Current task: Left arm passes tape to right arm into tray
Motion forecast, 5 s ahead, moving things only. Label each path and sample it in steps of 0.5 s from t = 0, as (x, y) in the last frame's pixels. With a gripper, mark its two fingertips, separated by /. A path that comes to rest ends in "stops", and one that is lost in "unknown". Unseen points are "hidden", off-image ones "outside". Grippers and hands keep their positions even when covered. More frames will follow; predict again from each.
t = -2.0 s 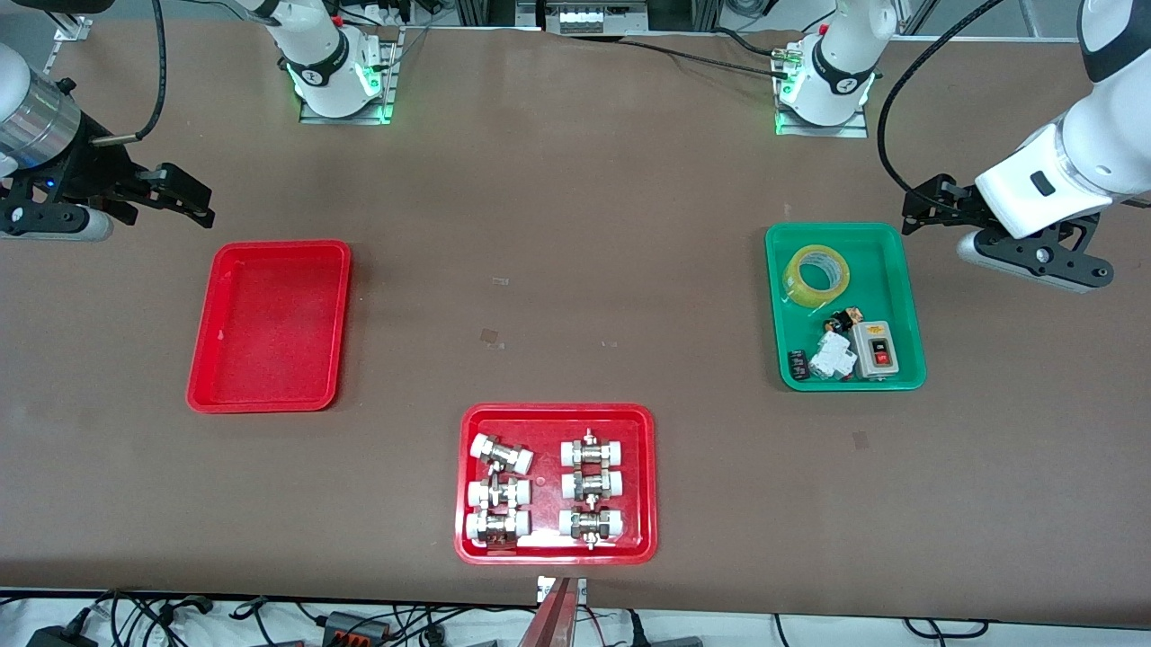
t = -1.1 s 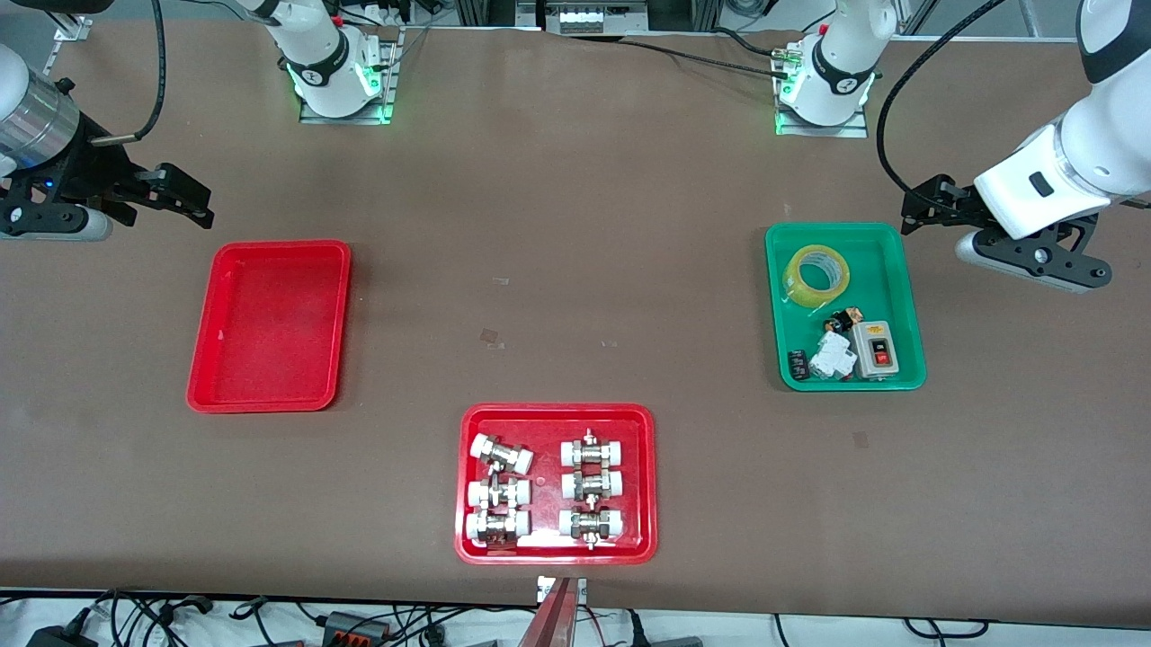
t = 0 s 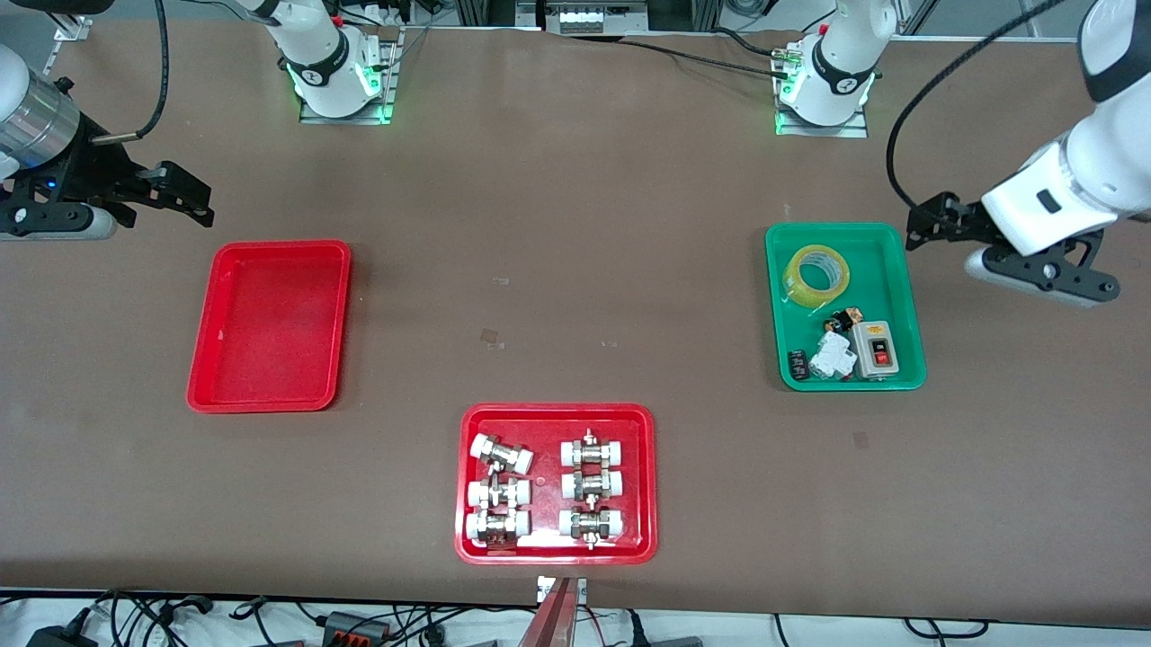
yellow tape roll: (817, 275) (817, 275) (817, 275) (817, 275) (817, 275) (815, 273) (814, 270) (812, 267) (791, 263) (757, 257) (719, 246)
robot's left gripper: (909, 246)/(979, 265) (886, 274)/(947, 289) (848, 271)/(899, 282) (846, 262)/(892, 269) (830, 268)/(874, 275) (828, 266)/(866, 272) (827, 266)/(851, 269) (830, 267)/(840, 269) (841, 261)/(852, 263) (786, 259)/(799, 263) (753, 250)/(766, 255)

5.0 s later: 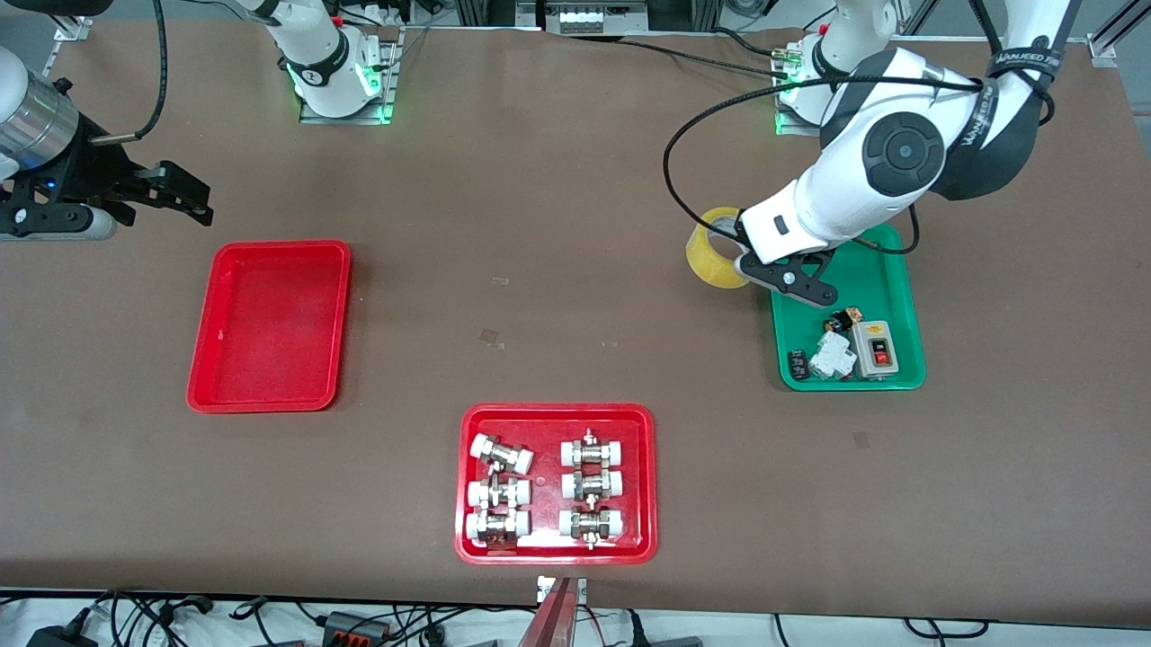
yellow tape roll: (721, 248) (680, 198) (680, 216) (627, 238) (571, 264) (540, 279) (522, 284) (513, 299) (504, 302) stops
robot's left gripper: (753, 250)/(766, 255) (709, 202)/(721, 209) (709, 194)/(722, 201) (656, 255)/(668, 262) (613, 277)/(625, 283) (557, 282)/(569, 287) (551, 285)/(562, 289) (537, 301)/(548, 305) (527, 302)/(539, 306) stops
robot's right gripper: (135, 219)/(206, 219) (135, 219)/(206, 219) (135, 219)/(206, 219) (135, 219)/(206, 219) (138, 221)/(209, 221) (208, 236)/(267, 232) (310, 256)/(347, 242) (390, 291)/(422, 275) (446, 306)/(483, 288) (461, 313)/(499, 295) (473, 312)/(496, 300)

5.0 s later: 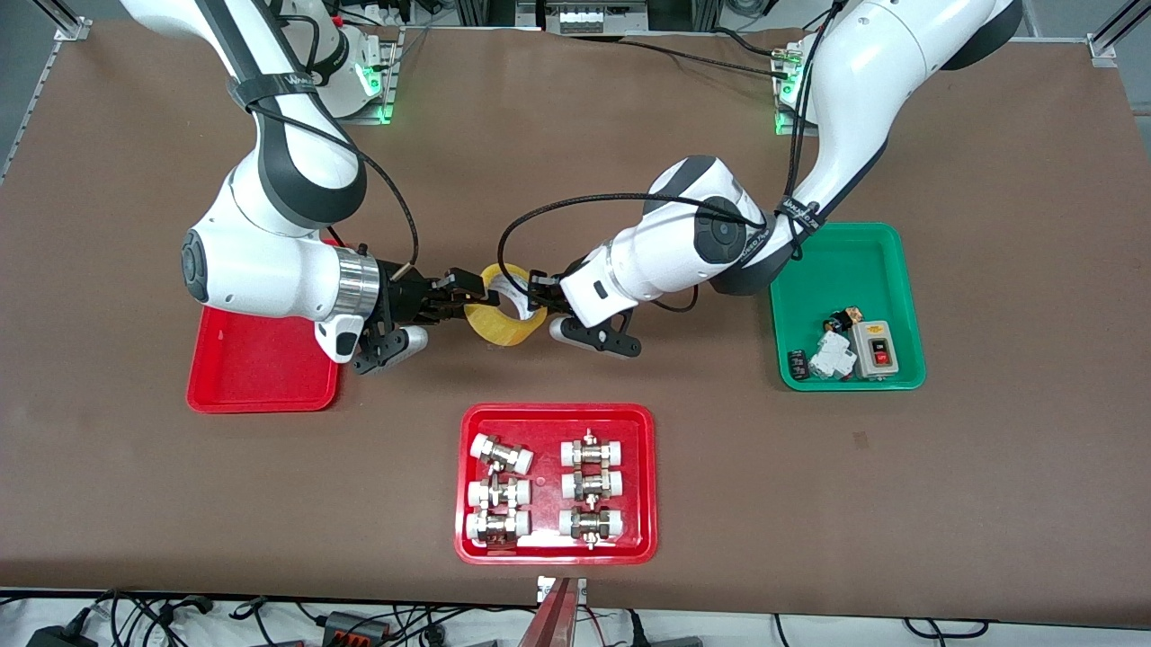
yellow tape roll: (505, 306) (501, 311) (389, 310) (307, 307) (291, 303) (281, 310) stops
robot's left gripper: (529, 306)/(540, 309) (548, 322)/(581, 331) (710, 309)/(769, 315) (846, 256)/(914, 252) (932, 238)/(1006, 238) (926, 227)/(996, 228) stops
robot's right gripper: (473, 312)/(496, 300) (470, 315)/(493, 303) (374, 319)/(390, 304) (272, 310)/(283, 296) (263, 304)/(272, 292) (257, 314)/(271, 294) (232, 341)/(258, 308) (175, 354)/(216, 315) (129, 289)/(194, 265) (123, 219)/(196, 214) (104, 201)/(177, 207)

